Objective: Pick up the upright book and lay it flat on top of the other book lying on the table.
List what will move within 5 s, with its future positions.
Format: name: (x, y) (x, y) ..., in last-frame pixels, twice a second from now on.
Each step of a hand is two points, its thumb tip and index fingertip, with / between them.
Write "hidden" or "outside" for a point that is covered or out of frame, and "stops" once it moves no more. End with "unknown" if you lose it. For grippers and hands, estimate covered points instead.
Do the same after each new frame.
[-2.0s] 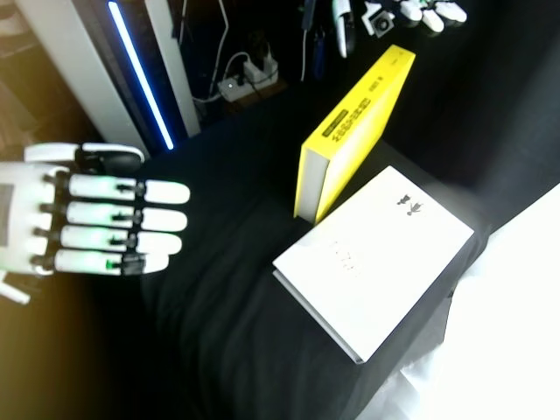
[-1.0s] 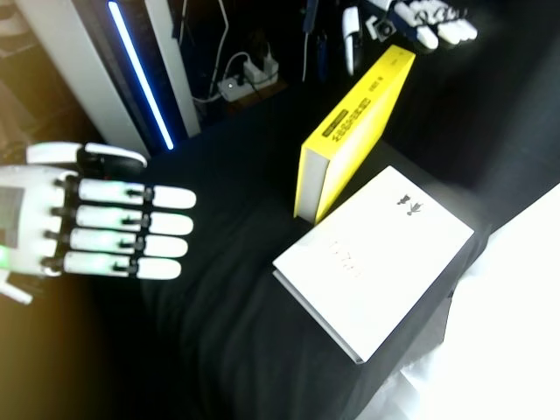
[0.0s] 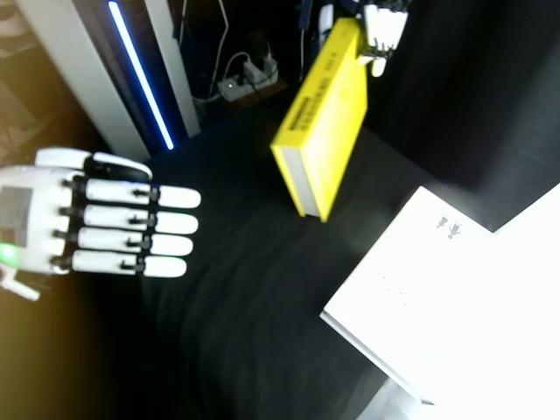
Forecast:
yellow book: (324, 121) (312, 115) (314, 125) (316, 134) (318, 144) (308, 141) (303, 141) (306, 139) (310, 136) (315, 133) (309, 130)
left robot hand: (151, 174)/(200, 199) (151, 178)/(200, 203) (180, 162)/(230, 170) (209, 146)/(260, 137) (238, 129)/(290, 104) (264, 154)/(306, 145) (268, 161)/(298, 150) (267, 158)/(300, 147) (267, 154)/(306, 144) (266, 150)/(312, 142) (269, 161)/(309, 155)
right robot hand: (324, 51)/(361, 60) (305, 44)/(347, 49) (307, 49)/(349, 54) (308, 54)/(350, 59) (310, 60)/(352, 64) (298, 58)/(326, 65) (292, 58)/(314, 66) (294, 56)/(317, 64) (297, 54)/(322, 62) (301, 52)/(328, 60) (298, 50)/(323, 57)

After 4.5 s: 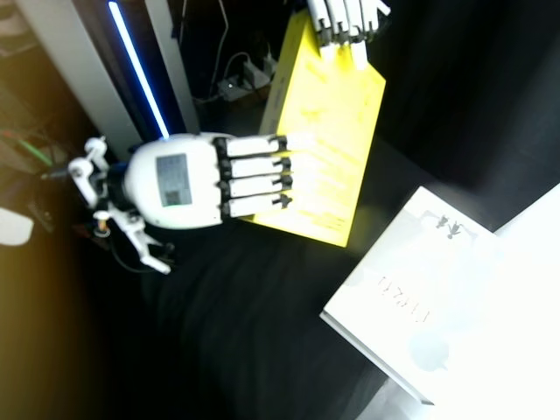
yellow book: (315, 133) (309, 130) (302, 127) (298, 126) (297, 129) (277, 165) (277, 177) (307, 181) (329, 201) (333, 214) (344, 241)
left robot hand: (266, 150)/(312, 142) (269, 161)/(309, 155) (271, 171)/(305, 167) (273, 176)/(302, 173) (271, 173)/(300, 169) (246, 188)/(275, 185) (239, 188)/(268, 182) (257, 157)/(290, 130) (283, 171)/(321, 143) (291, 215)/(330, 213) (278, 240)/(320, 240)
right robot hand: (301, 52)/(328, 60) (298, 50)/(323, 57) (294, 47)/(317, 54) (292, 47)/(317, 56) (292, 52)/(323, 66) (301, 60)/(350, 33) (316, 67)/(374, 45) (317, 70)/(380, 51) (310, 80)/(372, 54) (301, 85)/(355, 48) (303, 92)/(346, 50)

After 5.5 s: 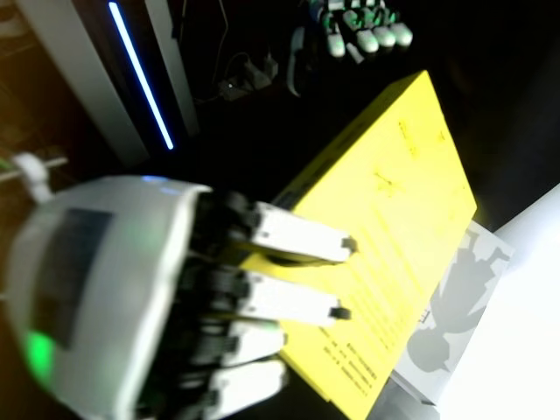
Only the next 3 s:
yellow book: (361, 241) (357, 252) (360, 250) (363, 251) (349, 259) (334, 254) (334, 254)
left robot hand: (306, 245)/(353, 249) (322, 270)/(361, 279) (311, 268)/(360, 290) (293, 257)/(359, 300) (278, 229)/(356, 284) (265, 215)/(347, 261) (239, 173)/(318, 194)
right robot hand: (296, 95)/(338, 55) (294, 89)/(335, 46) (298, 87)/(342, 43) (300, 86)/(345, 43) (302, 86)/(345, 44) (305, 85)/(348, 41) (312, 86)/(353, 46)

